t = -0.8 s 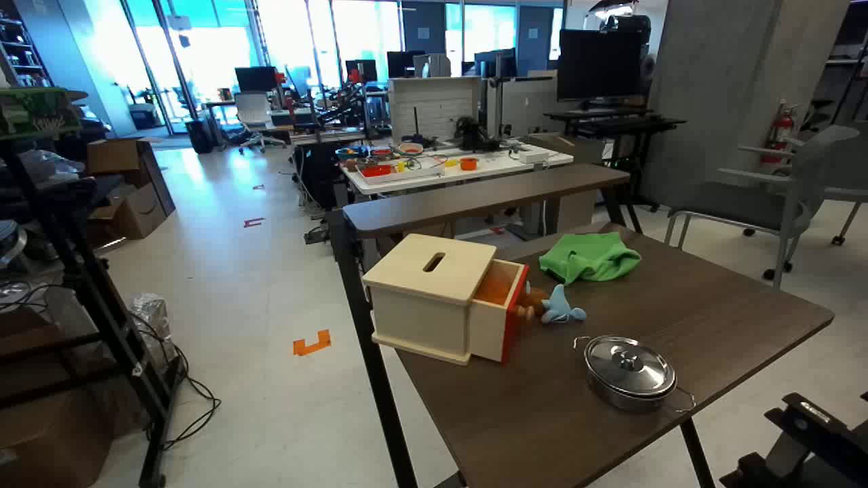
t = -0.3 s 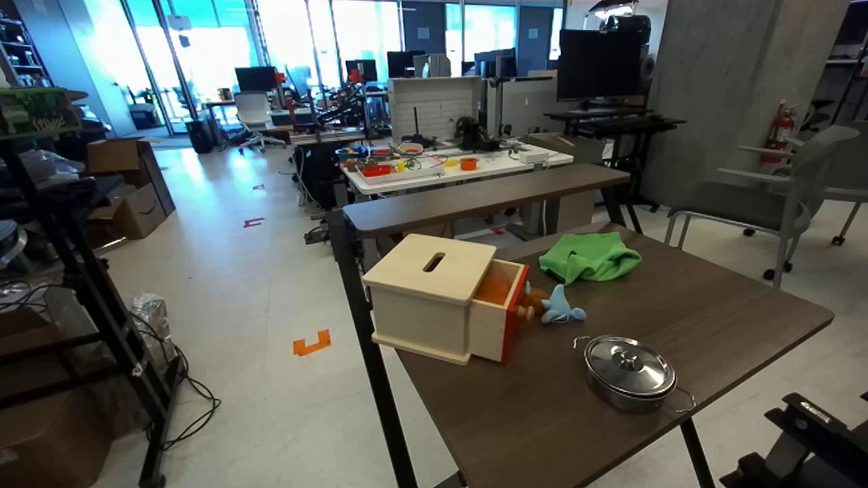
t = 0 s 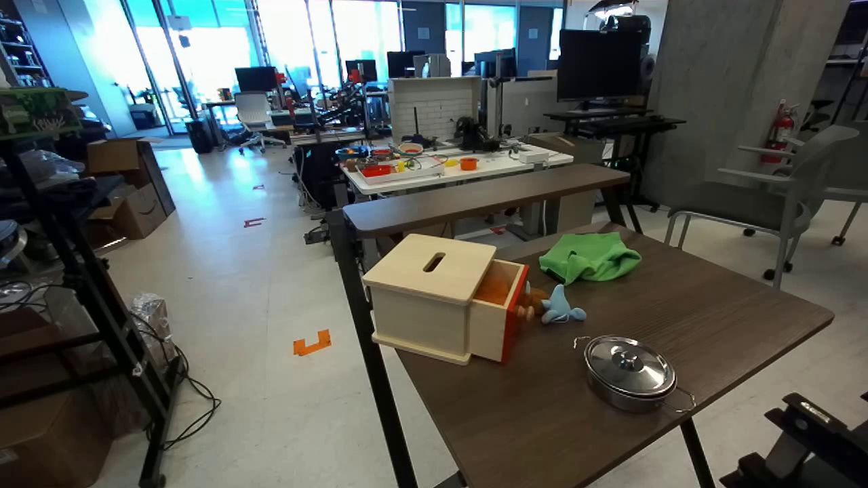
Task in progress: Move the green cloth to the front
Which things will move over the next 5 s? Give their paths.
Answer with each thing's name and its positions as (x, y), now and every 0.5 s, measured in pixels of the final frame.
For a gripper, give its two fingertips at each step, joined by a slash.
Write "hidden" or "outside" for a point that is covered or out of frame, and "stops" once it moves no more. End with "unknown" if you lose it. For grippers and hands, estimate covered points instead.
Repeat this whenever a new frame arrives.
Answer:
gripper: outside (801, 19)/(695, 26) (699, 100)/(625, 100) (648, 157)/(588, 157) (624, 195)/(571, 194) (619, 217)/(569, 215) (615, 234)/(567, 232) (613, 243)/(565, 241) (611, 248)/(563, 248) (608, 252)/(561, 252) (606, 253)/(559, 254)

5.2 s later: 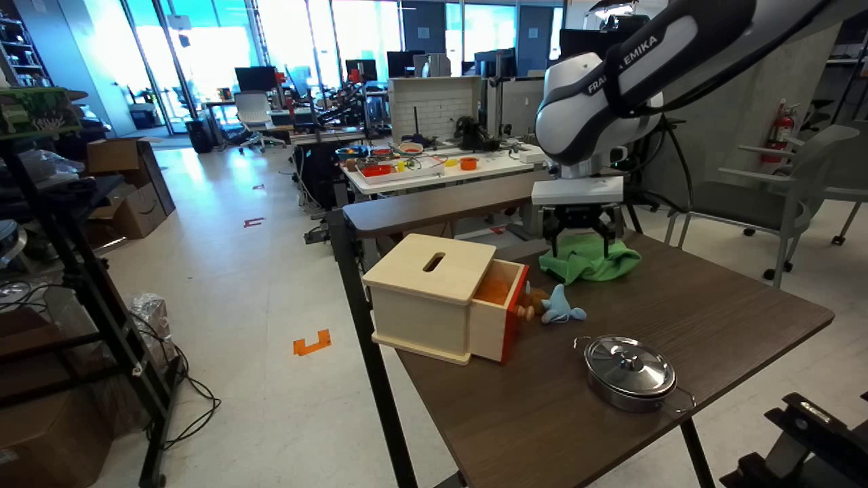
green cloth: (590, 256) (593, 257) (597, 258) (595, 257) (581, 248) (565, 237) (598, 259) (647, 279) (675, 291) (678, 296) (679, 300)
gripper: (605, 255)/(559, 255) (604, 260)/(561, 260) (590, 263)/(574, 263) (583, 262)/(581, 262) (568, 228)/(566, 228) (573, 208)/(571, 208) (620, 246)/(618, 246) (682, 295)/(679, 295) (744, 313)/(715, 314) (779, 292)/(708, 296) (782, 221)/(704, 224)

